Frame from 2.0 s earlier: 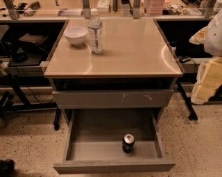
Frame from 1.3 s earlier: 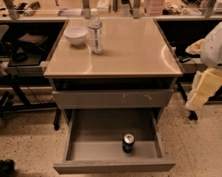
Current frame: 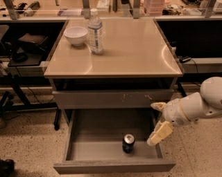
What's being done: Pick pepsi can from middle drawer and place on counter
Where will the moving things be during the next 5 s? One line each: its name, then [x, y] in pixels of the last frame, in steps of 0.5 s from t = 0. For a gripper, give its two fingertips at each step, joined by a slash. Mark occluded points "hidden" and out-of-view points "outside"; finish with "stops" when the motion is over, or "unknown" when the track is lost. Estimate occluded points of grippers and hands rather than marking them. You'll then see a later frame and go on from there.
robot gripper: [149, 143]/[152, 105] [139, 143]/[146, 108] [120, 143]/[136, 114] [114, 141]/[133, 114] [108, 139]/[131, 114] [105, 138]/[129, 115] [105, 140]/[130, 117] [111, 139]/[136, 121] [114, 137]/[138, 122] [115, 140]/[138, 126] [117, 147]/[138, 133]

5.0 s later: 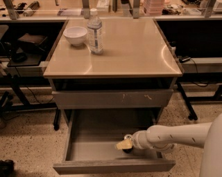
dark blue pepsi can: [128, 143] [128, 143] [129, 143] [127, 142] [121, 139] [100, 144] [91, 148] [96, 139] [105, 122] [114, 110] [124, 102]
robot gripper: [117, 147]/[138, 133] [118, 145]/[136, 134] [121, 143]/[133, 136] [120, 141]/[129, 135] [113, 139]/[125, 132] [92, 149]/[105, 135] [82, 156]/[95, 137] [87, 145]/[100, 127] [95, 126]/[110, 111] [104, 112]/[120, 99] [114, 104]/[131, 92]

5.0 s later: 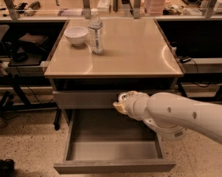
dark blue pepsi can: [124, 102] [138, 92] [148, 88] [174, 67] [172, 39] [135, 27] [119, 27] [124, 31] [129, 35] [138, 39] [143, 41]
robot gripper: [114, 104]/[131, 92] [128, 93]/[145, 83] [137, 88]/[156, 77] [160, 68]/[185, 54] [156, 40]/[184, 25] [121, 27]/[142, 18] [108, 27]/[126, 20] [113, 30]/[131, 23] [119, 34]/[136, 26] [127, 37]/[144, 30] [132, 39]/[150, 33]

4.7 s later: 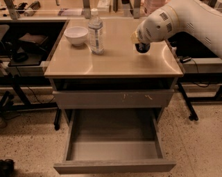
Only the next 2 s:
robot gripper: [132, 38]/[149, 31] [132, 39]/[150, 34] [133, 41]/[151, 36] stops

